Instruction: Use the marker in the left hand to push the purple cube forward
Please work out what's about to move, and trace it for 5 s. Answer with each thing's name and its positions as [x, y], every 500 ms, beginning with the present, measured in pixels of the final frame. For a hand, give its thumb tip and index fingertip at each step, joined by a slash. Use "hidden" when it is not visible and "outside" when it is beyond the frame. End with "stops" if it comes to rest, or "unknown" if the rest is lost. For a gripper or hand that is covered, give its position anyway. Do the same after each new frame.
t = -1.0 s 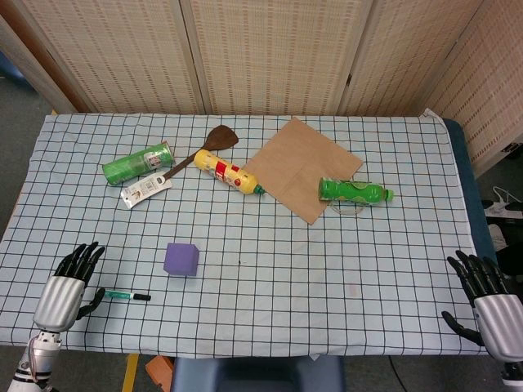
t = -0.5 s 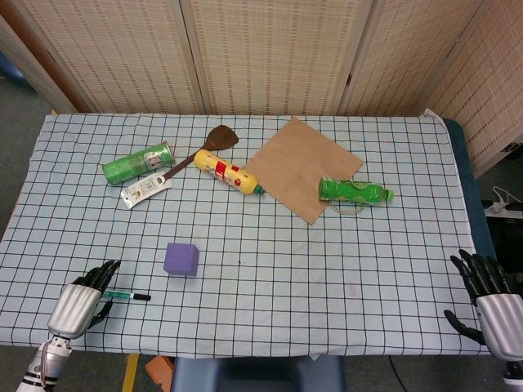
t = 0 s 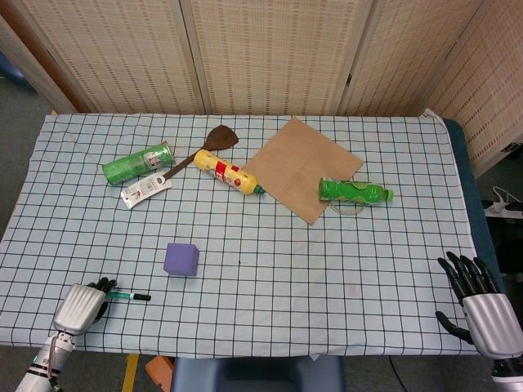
green marker with black cap: [125, 295] [125, 295] [125, 295] [118, 272] [123, 260] [139, 259] [169, 258] [197, 261] [221, 263] [239, 257] [251, 248]
purple cube: [181, 260] [181, 260] [181, 260] [181, 260] [181, 260] [186, 260] [210, 261] [236, 263] [258, 261] [273, 253] [286, 244]
left robot hand: [106, 303]/[115, 282] [114, 301]/[120, 285] [114, 300]/[119, 284] [107, 277]/[110, 263] [112, 265]/[116, 249] [129, 262]/[135, 246] [161, 261]/[169, 246] [189, 263]/[198, 249] [213, 265]/[222, 251] [230, 259]/[239, 245] [244, 251]/[253, 236]
right robot hand: [437, 314]/[440, 260] [436, 313]/[436, 260] [438, 314]/[440, 261] [436, 312]/[436, 259] [434, 310]/[435, 258] [435, 311]/[436, 257] [439, 312]/[441, 258] [444, 315]/[447, 260] [452, 317]/[459, 261] [459, 317]/[469, 261] [467, 312]/[480, 255]

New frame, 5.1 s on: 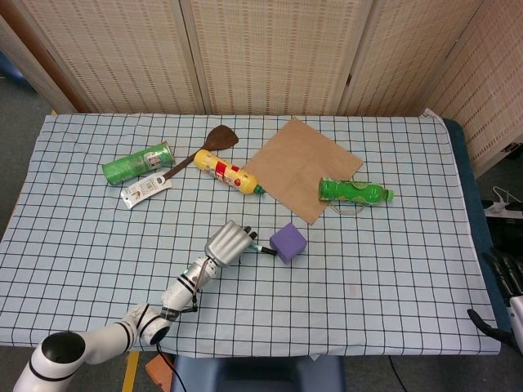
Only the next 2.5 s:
green marker with black cap: [253, 247] [244, 243] [171, 252] [145, 255] stops
left robot hand: [246, 249]/[256, 234] [236, 247]/[246, 232] [161, 256]/[169, 241] [134, 260]/[144, 240] [127, 269]/[134, 236] [116, 278]/[115, 237]
right robot hand: [469, 311]/[483, 254] [464, 310]/[476, 254] [453, 311]/[460, 255] stops

